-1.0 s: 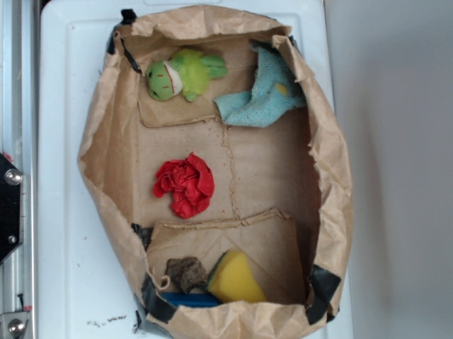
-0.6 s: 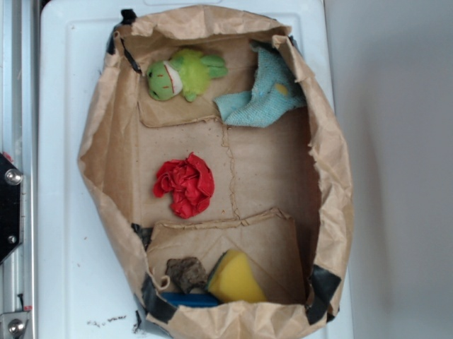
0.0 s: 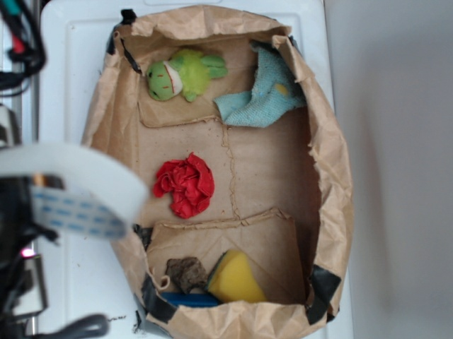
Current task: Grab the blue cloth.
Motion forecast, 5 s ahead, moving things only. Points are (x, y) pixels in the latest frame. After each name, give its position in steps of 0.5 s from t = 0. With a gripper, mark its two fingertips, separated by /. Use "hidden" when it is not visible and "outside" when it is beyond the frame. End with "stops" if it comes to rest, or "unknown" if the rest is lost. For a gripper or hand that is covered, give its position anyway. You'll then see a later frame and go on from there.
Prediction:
black robot gripper: outside (161, 260)/(163, 154) (205, 242)/(205, 136) (222, 237)/(211, 134) (225, 234)/(212, 133) (248, 223)/(232, 123) (263, 208)/(240, 112) (278, 193)/(249, 101) (287, 179)/(251, 92) (284, 161)/(244, 83) (280, 154)/(238, 81)

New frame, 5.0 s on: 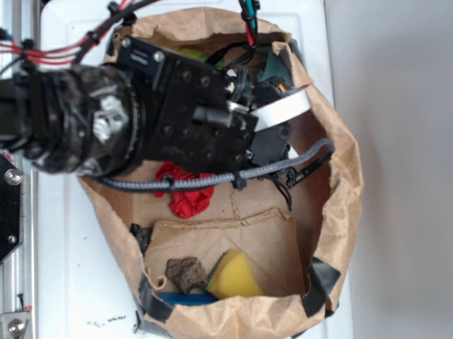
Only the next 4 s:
light blue cloth: (265, 93) (266, 93) (270, 95) (272, 95) (273, 95) (265, 110) (248, 123) (228, 136) (217, 144)
black robot gripper: (280, 154)/(238, 81) (284, 153)/(243, 81) (294, 147)/(255, 82) (289, 134)/(263, 92) (280, 119)/(274, 106) (261, 130)/(258, 117) (245, 140)/(242, 125) (228, 150)/(227, 133) (219, 155)/(217, 138)

